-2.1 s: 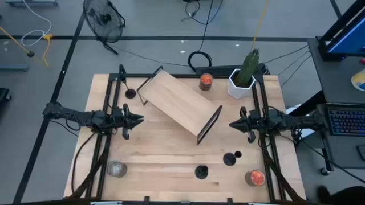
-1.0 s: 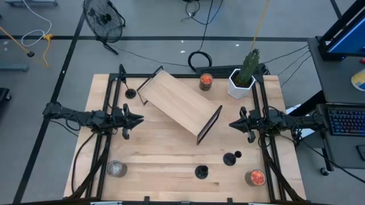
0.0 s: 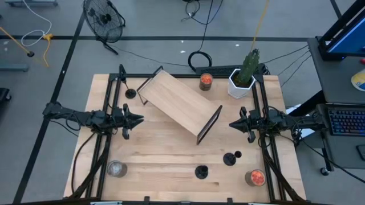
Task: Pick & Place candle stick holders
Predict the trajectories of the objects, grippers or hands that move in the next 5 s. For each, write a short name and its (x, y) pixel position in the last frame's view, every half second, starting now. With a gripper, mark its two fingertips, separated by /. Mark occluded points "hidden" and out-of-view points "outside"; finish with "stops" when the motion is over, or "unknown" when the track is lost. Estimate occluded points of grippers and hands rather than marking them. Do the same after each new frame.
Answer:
robot's left gripper: (144, 117)/(144, 120) (144, 117)/(144, 120) (139, 104)/(140, 107) (124, 86)/(125, 87) (121, 72)/(123, 73) (134, 66)/(137, 67) (126, 67)/(129, 67) (119, 71)/(123, 71) (121, 72)/(124, 72) (120, 76)/(123, 75) (122, 78)/(125, 77)

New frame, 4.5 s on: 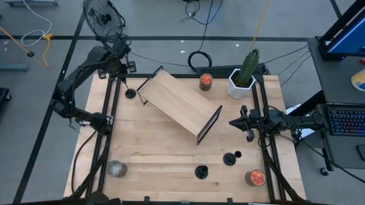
black candlestick holder: (128, 88) (128, 88) (128, 88) (128, 88) (128, 88) (128, 88) (128, 88) (127, 88) (128, 86) (126, 74) (134, 62)
robot's left gripper: (120, 76)/(123, 75) (122, 78)/(125, 77) (123, 78)/(126, 78) (123, 78)/(127, 78) (121, 79)/(129, 79) (122, 79)/(130, 79) (123, 82)/(131, 82) (124, 81)/(125, 81) (123, 81)/(123, 81) (118, 71)/(119, 71) (121, 59)/(121, 59)
robot's right gripper: (229, 123)/(229, 123) (229, 123)/(229, 123) (229, 123)/(229, 123) (229, 123)/(229, 123) (229, 123)/(229, 123) (229, 119)/(229, 119) (229, 119)/(229, 119) (229, 118)/(229, 118) (229, 118)/(229, 118) (229, 118)/(229, 118) (231, 116)/(231, 116)

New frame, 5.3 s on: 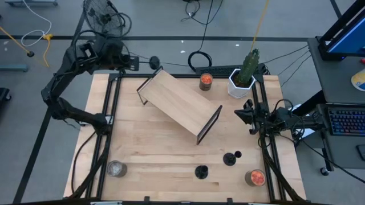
black candlestick holder: (145, 62) (167, 73) (172, 79) (177, 85) (181, 90) (181, 93) (182, 94) (185, 96) (188, 97) stops
robot's left gripper: (134, 61)/(135, 62) (154, 71)/(154, 71) (165, 77)/(165, 77) (166, 80)/(166, 81) (167, 86)/(168, 86) (168, 89)/(168, 89) (167, 89)/(167, 89) (172, 92)/(173, 92) (176, 93)/(176, 93) stops
robot's right gripper: (234, 112)/(234, 112) (237, 106)/(237, 106) (232, 106)/(232, 106) (207, 106)/(207, 106) (191, 104)/(191, 104) (184, 100)/(184, 100) (185, 97)/(185, 97) (186, 94)/(186, 93) (180, 101)/(181, 94) (178, 98)/(180, 89) (178, 97)/(180, 89)

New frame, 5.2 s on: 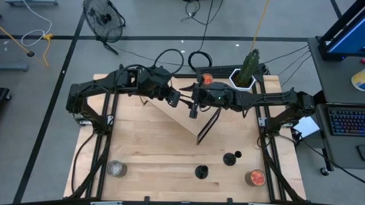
black candlestick holder: (190, 98) (194, 101) (193, 100) (193, 100) (193, 100) (193, 100) (193, 99) (194, 98) (198, 98) stops
robot's left gripper: (179, 94)/(180, 94) (183, 97)/(183, 98) (182, 97)/(183, 97) (182, 96)/(183, 97) (183, 94)/(186, 96) (179, 90)/(185, 94) (174, 84)/(180, 88) (162, 81)/(169, 87) (158, 88)/(164, 94) stops
robot's right gripper: (177, 97)/(179, 89) (178, 96)/(179, 92) (179, 95)/(179, 94) (178, 95)/(179, 94) (178, 95)/(179, 94) (178, 94)/(179, 93) (178, 93)/(178, 93) (178, 88)/(178, 88) (188, 86)/(188, 86) (189, 87)/(190, 86) (191, 87)/(191, 86)

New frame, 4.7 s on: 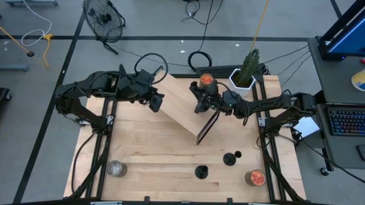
black candlestick holder: (200, 98) (201, 99) (204, 100) stops
robot's left gripper: (157, 89)/(164, 95) (157, 89)/(164, 94) (157, 89)/(164, 94) (157, 89)/(163, 95) (157, 89)/(164, 95) (158, 89)/(164, 96) (168, 108)/(171, 117) (154, 116)/(155, 124) (151, 118)/(152, 125) stops
robot's right gripper: (190, 86)/(190, 86) (191, 87)/(191, 86) (191, 87)/(193, 85) (193, 88)/(197, 82) (196, 86)/(201, 78) (210, 87)/(214, 79) (224, 115)/(223, 111) (230, 132)/(229, 130) (228, 139)/(228, 139) (240, 149)/(240, 149) (243, 154)/(244, 152)

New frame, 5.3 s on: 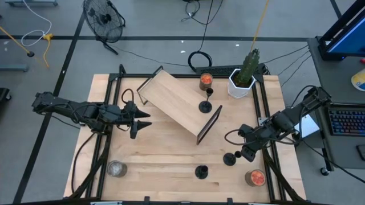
black candlestick holder: (232, 158) (232, 157) (231, 158) (228, 158) (226, 153) (217, 141) (208, 125) (205, 119) (203, 114) stops
robot's right gripper: (242, 155)/(245, 149) (238, 155)/(242, 149) (238, 154)/(240, 151) (240, 152)/(240, 152) (239, 150)/(239, 149) (232, 135)/(232, 134) (222, 120)/(223, 119) (212, 112)/(212, 112) (209, 109)/(209, 108) stops

